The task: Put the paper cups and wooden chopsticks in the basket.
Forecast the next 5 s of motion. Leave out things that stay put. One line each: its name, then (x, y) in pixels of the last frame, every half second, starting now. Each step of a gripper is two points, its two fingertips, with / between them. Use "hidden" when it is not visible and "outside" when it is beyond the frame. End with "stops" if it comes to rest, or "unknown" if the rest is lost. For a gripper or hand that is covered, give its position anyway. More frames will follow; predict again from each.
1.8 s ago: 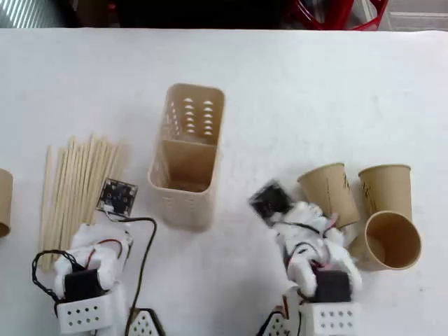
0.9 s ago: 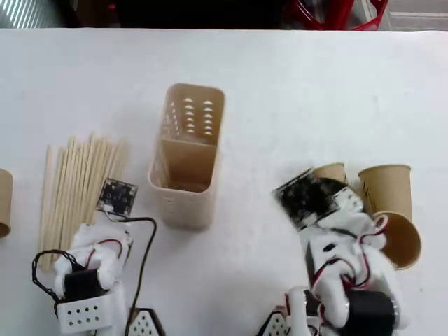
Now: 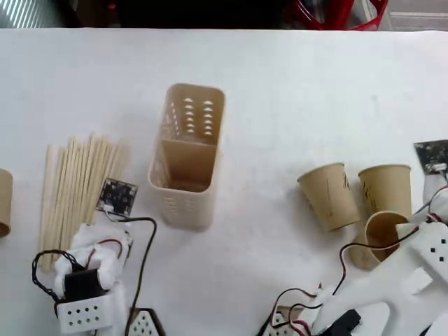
brown paper cup: (386, 241) (383, 240) (378, 242) (366, 252) (346, 243) (276, 187) (206, 131) (192, 111) (193, 106) (193, 112) (193, 114)
right gripper: (399, 228)/(426, 241) (394, 232)/(417, 246) (389, 237)/(406, 249) (386, 245)/(392, 247) (369, 238)/(375, 237) (300, 183)/(306, 182) (231, 129)/(237, 127) (217, 112)/(223, 109) (217, 108)/(226, 105) (216, 108)/(242, 100) (223, 94)/(256, 87)

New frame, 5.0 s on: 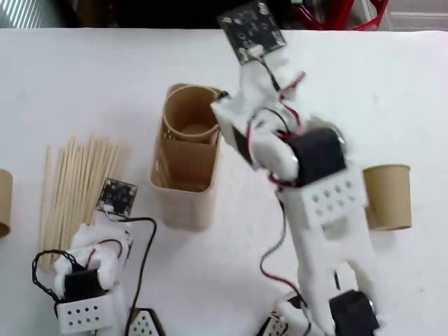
brown paper cup: (386, 196) (386, 196) (386, 196) (388, 196) (389, 196) (391, 196) (391, 196) (381, 193) (396, 178) (420, 127) (366, 82)
brown paper cup: hidden hidden (330, 196) (330, 196) (330, 196) (330, 196) (330, 196) (327, 196) (313, 201) (297, 208) (298, 207)
right gripper: (223, 94)/(256, 87) (334, 127)/(363, 131) (393, 154)/(418, 165) (387, 163)/(410, 175) (390, 167)/(412, 177) (394, 165)/(415, 176) (398, 158)/(419, 171) (394, 166)/(406, 173) (414, 163)/(418, 166) (441, 125)/(444, 128) (388, 88)/(395, 90)

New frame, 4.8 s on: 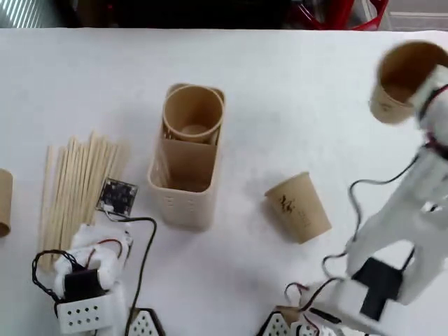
brown paper cup: (410, 81) (302, 82) (194, 83) (193, 108) stops
brown paper cup: (298, 207) (298, 207) (298, 207) (298, 207) (298, 207) (298, 207) (298, 207) (298, 208) (301, 188) (268, 138) (176, 92)
right gripper: (430, 88)/(437, 90) (325, 89)/(331, 89) (220, 90)/(226, 88) (217, 108)/(227, 106) (277, 121)/(302, 115) (296, 170)/(318, 168) (291, 182)/(312, 177) (297, 183)/(309, 178) (314, 163)/(321, 161) (292, 115)/(299, 113) (207, 64)/(214, 60)

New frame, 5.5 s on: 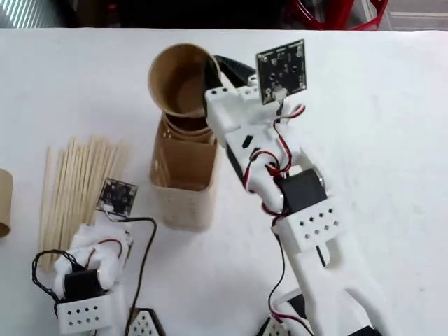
brown paper cup: (185, 81) (195, 107) stops
left gripper: (102, 242)/(108, 243) (102, 242)/(108, 243) (102, 242)/(108, 243) (102, 242)/(108, 243) (102, 242)/(108, 243) (102, 242)/(108, 243) (102, 242)/(108, 243) (63, 212)/(69, 213) outside outside outside
right gripper: (209, 60)/(216, 56) (211, 100)/(226, 98) (213, 104)/(239, 97) (237, 138)/(264, 132) (265, 201)/(277, 196) (271, 225)/(279, 221) (274, 236)/(281, 233) (281, 236)/(288, 234) stops

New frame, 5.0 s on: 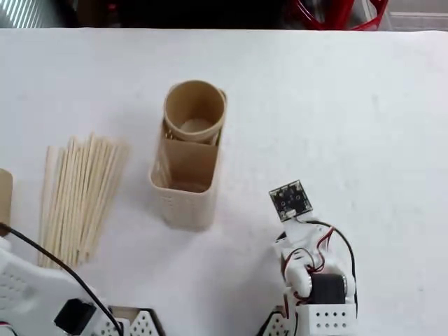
brown paper cup: (2, 202) (15, 200) (14, 200) hidden hidden (3, 202) (3, 202) (3, 202) (3, 202) (3, 202) hidden
brown paper cup: hidden hidden hidden hidden (126, 60) (174, 80) (182, 96) hidden hidden (195, 106) (195, 106)
left gripper: outside outside outside (27, 80)/(29, 80) (149, 75)/(156, 77) (191, 99)/(197, 103) (194, 114)/(202, 120) (194, 113)/(208, 122) (194, 112)/(214, 123) (179, 100)/(206, 114) outside

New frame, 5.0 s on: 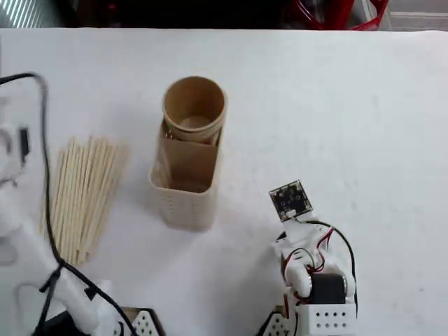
brown paper cup: hidden (3, 202) (3, 202) hidden (2, 200) (2, 199) (1, 198) hidden hidden (56, 60) (139, 67)
left gripper: outside (0, 224)/(8, 225) (1, 228)/(20, 226) (6, 228)/(32, 220) (7, 228)/(34, 218) (8, 225)/(32, 218) (5, 218)/(11, 214) (0, 209)/(6, 205) outside (63, 85)/(70, 87) (146, 87)/(153, 91)

